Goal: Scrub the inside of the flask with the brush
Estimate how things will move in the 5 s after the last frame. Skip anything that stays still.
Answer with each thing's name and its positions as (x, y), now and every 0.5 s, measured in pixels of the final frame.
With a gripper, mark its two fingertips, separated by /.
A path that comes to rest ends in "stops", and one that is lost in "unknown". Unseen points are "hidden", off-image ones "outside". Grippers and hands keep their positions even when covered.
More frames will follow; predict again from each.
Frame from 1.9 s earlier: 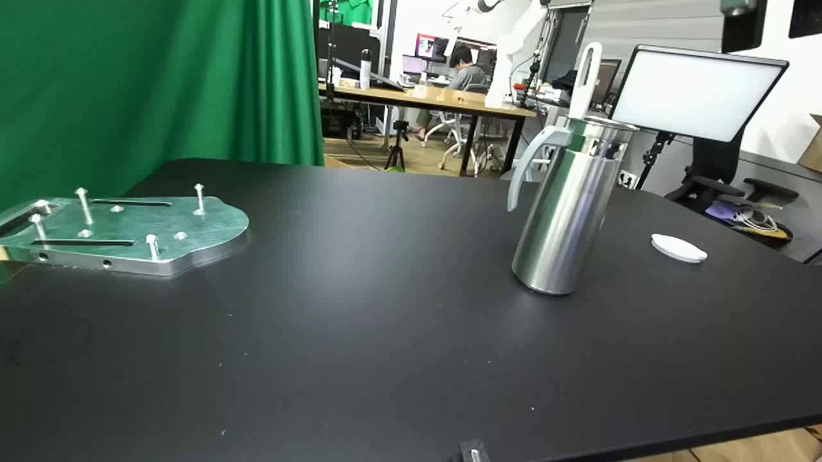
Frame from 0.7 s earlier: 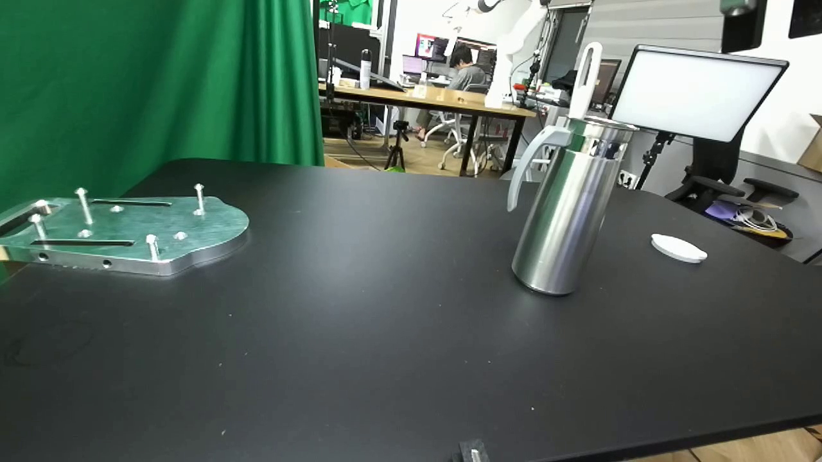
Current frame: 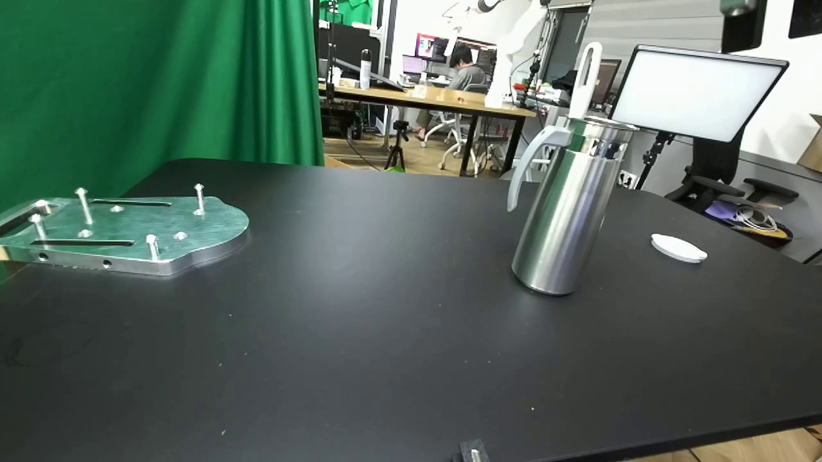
stainless steel flask: (568, 203) (568, 203) (568, 203) (568, 203) (568, 203) (568, 203) (570, 204) (572, 205) (594, 208) (611, 211) (620, 212)
white bottle brush: (574, 144) (574, 144) (574, 144) (574, 144) (574, 144) (574, 144) (581, 139) (590, 132) (604, 117) (616, 113) (625, 123)
gripper: (799, 38)/(739, 52) (798, 38)/(739, 52) (756, 33)/(698, 46) (680, 65)/(625, 62) (617, 74)/(565, 60) (593, 87)/(564, 79) (589, 96)/(582, 94) (602, 85)/(594, 83) (619, 64)/(612, 65) (625, 49)/(617, 50) (644, 62)/(636, 62)

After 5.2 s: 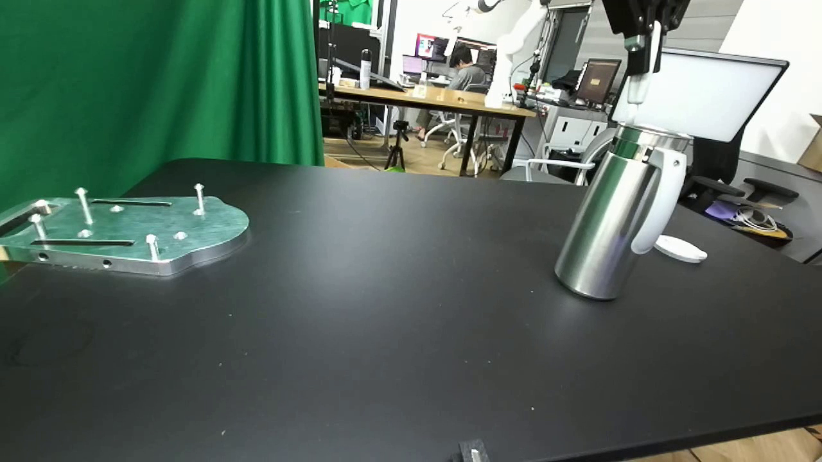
stainless steel flask: (623, 213) (624, 212) (625, 211) (626, 210) (634, 210) (643, 210) (652, 209) (663, 209) (674, 208) (676, 205) (668, 199)
white bottle brush: (629, 127) (628, 150) (643, 137) (665, 109) (682, 110) (698, 110) (709, 115) (703, 132) (698, 150) (697, 143) (701, 110)
gripper: (644, 76)/(637, 77) (641, 108)/(633, 109) (656, 100)/(649, 100) (697, 54)/(689, 54) (728, 20)/(720, 20) (751, 42)/(744, 41) (744, 68)/(739, 67) (721, 103)/(717, 102) (713, 119)/(708, 119) (706, 109)/(702, 110) (712, 68)/(708, 69)

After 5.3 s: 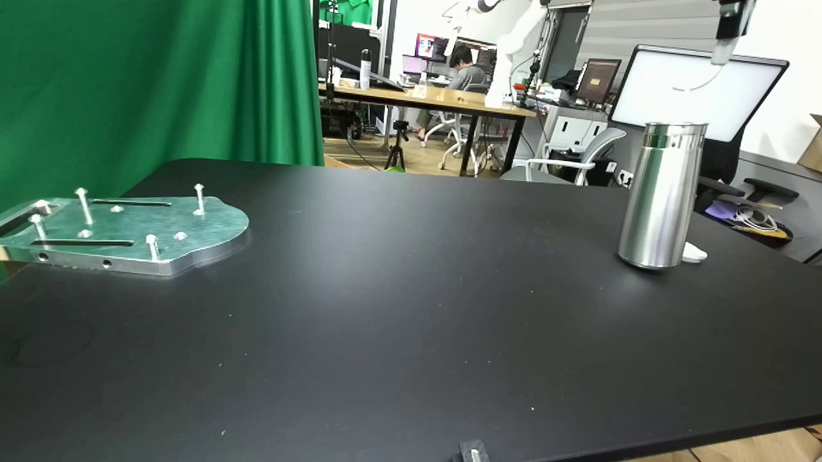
stainless steel flask: (663, 195) (676, 200) (681, 202) (685, 203) stops
white bottle brush: (704, 87) (719, 87) (714, 122) (712, 138) (723, 108) (749, 74) (757, 102) (750, 130) (742, 132) (751, 104) (763, 91)
gripper: (733, 37)/(727, 38) (756, 35)/(750, 36) (745, 77)/(740, 77) (742, 94)/(737, 94) (762, 59)/(755, 59) (793, 16)/(787, 17) (814, 43)/(808, 43) (790, 95)/(784, 95) (776, 96)/(770, 95) (791, 50)/(785, 49) (806, 35)/(800, 35)

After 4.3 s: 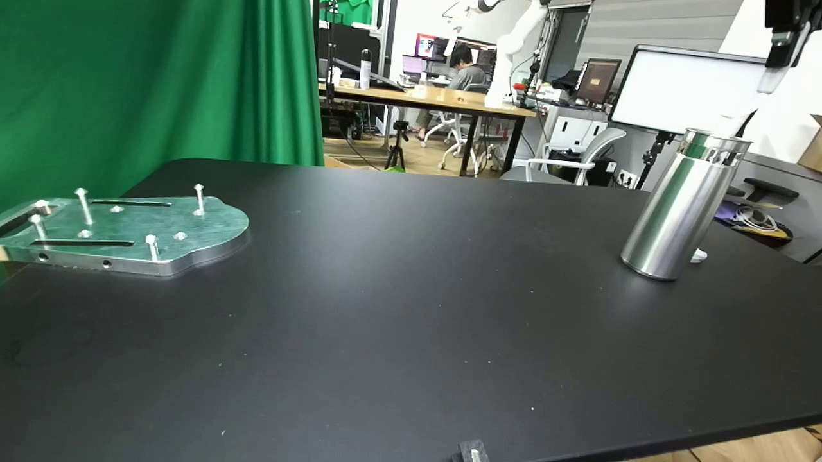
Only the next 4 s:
stainless steel flask: (686, 203) (686, 203) (695, 206) (705, 209) (706, 209) (706, 209) (706, 209) (713, 211) (715, 212)
white bottle brush: (745, 114) (764, 83) (756, 117) (746, 152) (750, 135) (763, 99) (762, 120) (751, 152) (748, 164)
gripper: (783, 68)/(777, 67) (804, 27)/(799, 27) (794, 75)/(789, 74) (773, 112)/(769, 112) (776, 93)/(771, 93) (793, 46)/(788, 47) (793, 68)/(789, 69) (776, 116)/(771, 117) (794, 97)/(776, 99)

